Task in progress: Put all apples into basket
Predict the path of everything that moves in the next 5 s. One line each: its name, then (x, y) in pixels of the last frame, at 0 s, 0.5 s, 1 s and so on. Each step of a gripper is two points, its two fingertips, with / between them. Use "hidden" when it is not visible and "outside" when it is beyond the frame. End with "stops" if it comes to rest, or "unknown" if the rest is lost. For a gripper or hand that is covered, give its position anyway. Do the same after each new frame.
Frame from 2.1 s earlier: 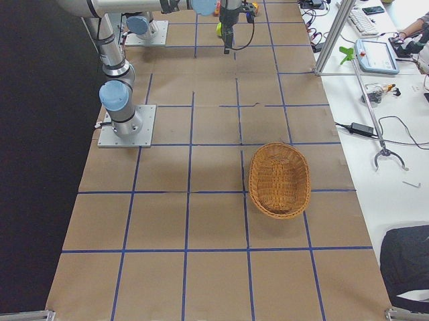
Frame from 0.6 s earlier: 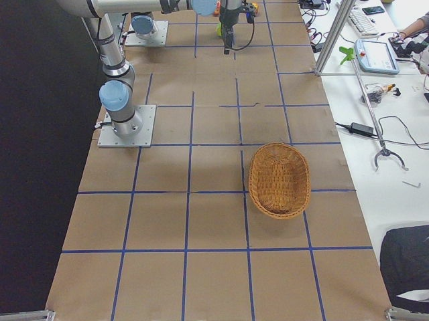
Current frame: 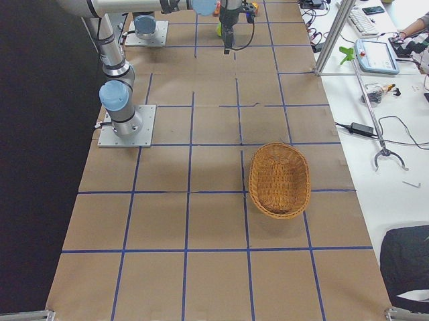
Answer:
green apple: (223, 29) (223, 29) (223, 29) (223, 27) (225, 36) (230, 53) (234, 66) (234, 68) stops
robot's left gripper: (226, 18)/(225, 26) (224, 20)/(224, 27) (224, 24)/(224, 31) (223, 26)/(224, 32) (228, 20)/(229, 26) (238, 42)/(236, 49) (237, 62)/(234, 70) (237, 63)/(234, 70) (242, 49)/(239, 59) (241, 4)/(240, 12) outside
robot's right gripper: (225, 41)/(226, 54) (225, 41)/(226, 54) (225, 41)/(226, 54) (225, 41)/(226, 54) (225, 41)/(226, 54) (225, 42)/(226, 55) (225, 42)/(227, 55) (225, 42)/(227, 55) (225, 42)/(226, 55) (230, 48)/(231, 61) (235, 49)/(233, 61)

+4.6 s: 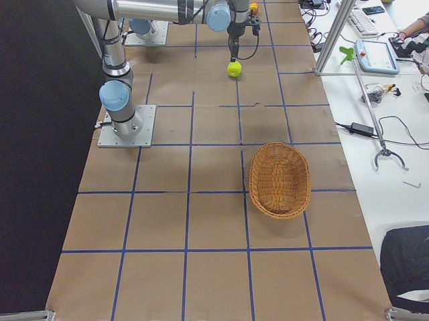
green apple: (234, 70) (234, 70) (234, 70) (234, 70) (237, 69) (241, 68) (248, 95) (254, 127) (264, 158) (273, 189) (276, 193)
red apple: hidden hidden (217, 9) (217, 9) (216, 9) (215, 9) (218, 9) (221, 9) (232, 30) (244, 55) hidden
robot's left gripper: outside/(239, 7) outside outside (219, 1)/(219, 6) (218, 7)/(218, 12) (215, 9)/(215, 13) (215, 5)/(215, 10) (223, 7)/(222, 13) (233, 32)/(228, 38) (248, 56)/(242, 62) (248, 60)/(242, 66)
robot's right gripper: (232, 49)/(232, 61) (234, 49)/(232, 61) (235, 54)/(231, 65) (236, 60)/(232, 70) (236, 64)/(233, 73) (242, 62)/(240, 70) (251, 80)/(251, 90) (255, 120)/(259, 132) (265, 163)/(271, 177) (273, 185)/(281, 198) (269, 181)/(280, 200)

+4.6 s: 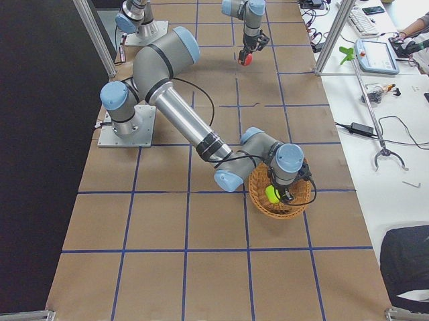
red apple: (245, 59) hidden hidden hidden hidden (245, 65) (245, 65) (245, 64) (245, 64) (249, 73) (259, 95)
robot's left gripper: (249, 57)/(243, 64) (248, 60)/(242, 67) (250, 54)/(242, 62) (254, 9)/(249, 16) outside outside/(256, 3) outside/(258, 6) (257, 1)/(258, 8) (254, 5)/(255, 11) (255, 7)/(256, 11) (258, 3)/(258, 7)
robot's right gripper: (273, 186)/(281, 199) (269, 179)/(279, 198) (266, 145)/(275, 163) (252, 106)/(257, 122) (248, 77)/(248, 90) (250, 54)/(247, 66) (249, 50)/(244, 60) (247, 57)/(242, 66) (246, 61)/(242, 68) (249, 59)/(247, 67) (259, 81)/(261, 92)

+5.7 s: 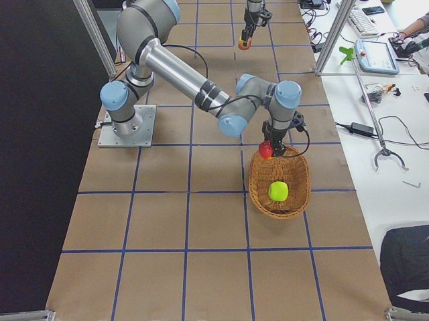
red apple: (267, 150) (269, 158) (271, 166) (272, 173) stops
yellow-red apple: (245, 43) (242, 52) (240, 60) (238, 67) (238, 67) (238, 67) (238, 67) (238, 66) (239, 66) (246, 78) (257, 94)
robot's left gripper: (249, 40)/(245, 46) (242, 59)/(238, 65) (244, 60)/(239, 68) (252, 29)/(247, 38) outside outside outside stops
robot's right gripper: (266, 143)/(273, 156) (270, 163)/(278, 175) (269, 158)/(279, 174) (264, 119)/(271, 136) (254, 77)/(254, 91) (248, 59)/(245, 70) (245, 57)/(241, 67) (241, 59)/(237, 69) (239, 62)/(236, 71) (243, 63)/(242, 71) (256, 89)/(258, 99)

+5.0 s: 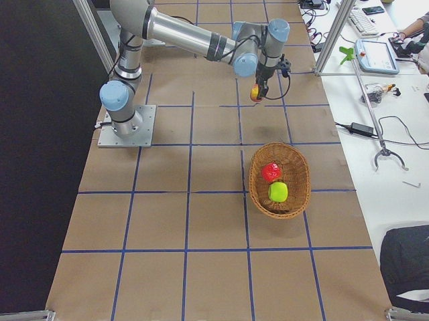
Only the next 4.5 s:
yellow-red apple: (257, 94) (264, 128) (267, 147) (269, 159) stops
robot's right gripper: (256, 89)/(258, 99) (264, 134)/(270, 146) (267, 152)/(274, 164) (265, 148)/(275, 163) (256, 118)/(264, 135) (244, 73)/(247, 89) (239, 47)/(238, 60) (238, 38)/(236, 51) stops

